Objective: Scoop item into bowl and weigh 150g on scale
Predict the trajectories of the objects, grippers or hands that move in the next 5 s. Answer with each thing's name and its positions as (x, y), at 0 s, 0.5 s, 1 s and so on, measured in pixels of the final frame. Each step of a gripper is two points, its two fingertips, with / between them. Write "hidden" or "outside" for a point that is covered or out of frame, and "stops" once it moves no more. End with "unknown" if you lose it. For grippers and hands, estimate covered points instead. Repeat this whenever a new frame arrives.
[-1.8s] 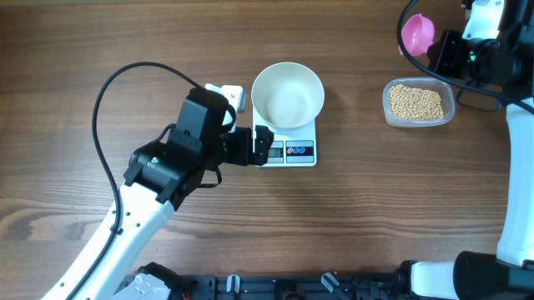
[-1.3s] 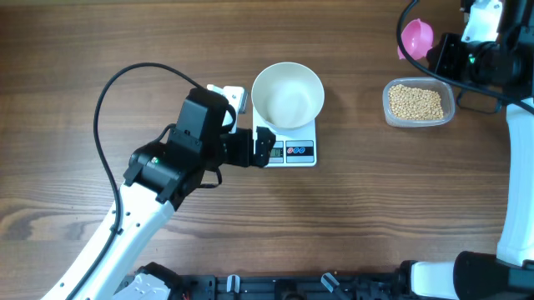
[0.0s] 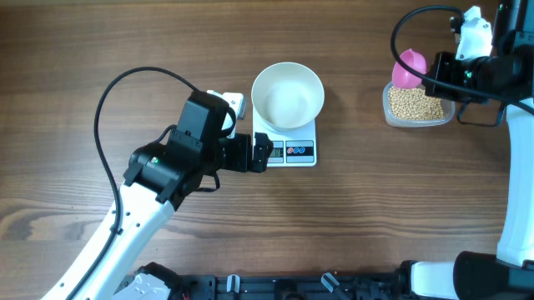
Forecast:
pink measuring scoop: (411, 70) (412, 70) (413, 70) (416, 71) (423, 71) (432, 92) (436, 94) (431, 103) (428, 102) (424, 101) (423, 101)
robot's right gripper: (424, 80)/(425, 80) (425, 80)/(426, 80) (426, 80)/(427, 80) (429, 80)/(430, 80) (434, 80)/(435, 80) (444, 99)/(444, 99) (438, 97)/(438, 97) (436, 109)/(436, 109) (423, 111)/(424, 111) (432, 108)/(433, 109) (437, 112)/(437, 113)

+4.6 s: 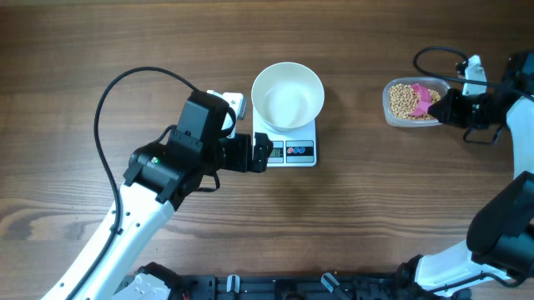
pink measuring scoop: (423, 101) (423, 101) (424, 101) (423, 101) (420, 102) (425, 102) (439, 92) (438, 79) (356, 56) (311, 42) (305, 57)
robot's right gripper: (430, 111)/(430, 111) (441, 112)/(441, 112) (443, 115)/(443, 115) (429, 118)/(429, 118) (425, 117)/(425, 117) (441, 121)/(442, 122) (453, 115)/(453, 115) (452, 105)/(452, 105) (369, 70)/(369, 70) (339, 65)/(339, 65) (329, 79)/(329, 79)

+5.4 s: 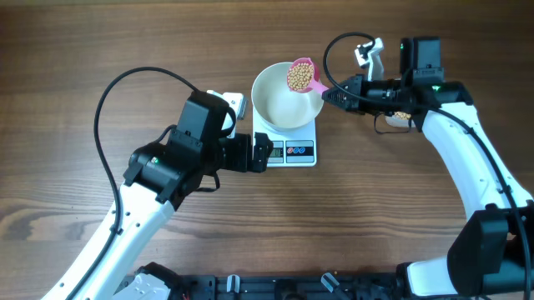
pink measuring scoop: (305, 77) (304, 95) (305, 88) (304, 82) (321, 69) (361, 61) (394, 66) (419, 88) (424, 97) (419, 98) (420, 101)
robot's right gripper: (325, 96)/(325, 96) (318, 111)/(318, 111) (316, 108)/(316, 108) (321, 101)/(321, 101) (316, 100)/(316, 100) (317, 87)/(318, 87) (442, 94)/(443, 94) (432, 113)/(432, 113) (428, 116)/(428, 116) (411, 115)/(411, 115) (420, 118)/(421, 118)

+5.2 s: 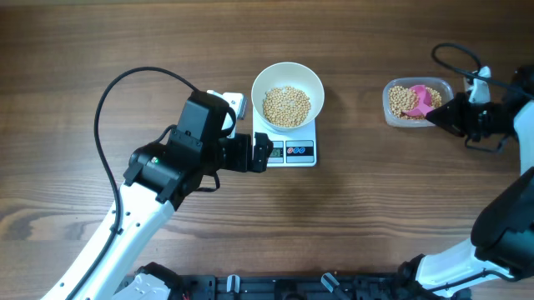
pink measuring scoop: (421, 102) (417, 96) (426, 98) (380, 71) (331, 61) (300, 73) (302, 65) (293, 69) (354, 78) (434, 88) (421, 97)
robot's right gripper: (427, 117)/(428, 117) (433, 113)/(433, 113) (445, 119)/(445, 120) (414, 102)/(414, 103) (328, 79)/(328, 79) (317, 94)/(318, 94) (320, 92)/(320, 91) (310, 98)/(310, 97) (355, 85)/(355, 85) (437, 108)/(438, 108) (423, 122)/(423, 122)

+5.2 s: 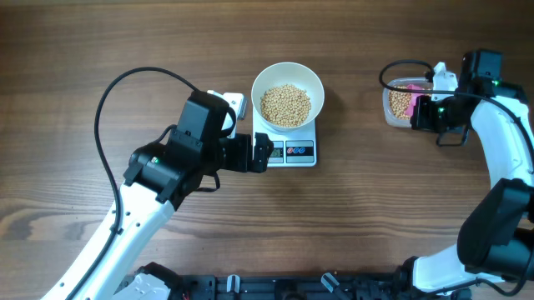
pink measuring scoop: (416, 101) (413, 104) (422, 104) (427, 91) (377, 74) (305, 70) (307, 81) (300, 79) (294, 83) (295, 68) (398, 69)
robot's right gripper: (412, 121)/(412, 121) (409, 122)/(409, 122) (429, 126)/(429, 126) (442, 116)/(442, 116) (390, 106)/(390, 106) (324, 94)/(324, 94) (323, 110)/(323, 110) (316, 106)/(317, 106) (318, 106)/(318, 106) (319, 93)/(319, 93) (366, 62)/(366, 62)

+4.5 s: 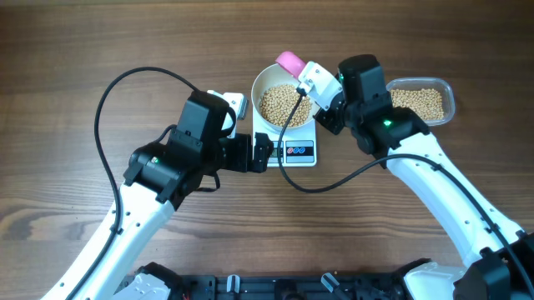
pink measuring scoop: (295, 68) (398, 69) (453, 79) (439, 97) (431, 103) (409, 102) (420, 98) (432, 91) (402, 78) (314, 67) (296, 78)
robot's right gripper: (319, 93)/(319, 93) (366, 62)/(366, 62) (453, 107)/(454, 107) (436, 122)/(437, 122) (433, 126)/(433, 127) (400, 123)/(400, 123) (418, 124)/(418, 124) (444, 121)/(444, 121) (413, 108)/(413, 108) (335, 95)/(335, 95) (312, 105)/(312, 105)

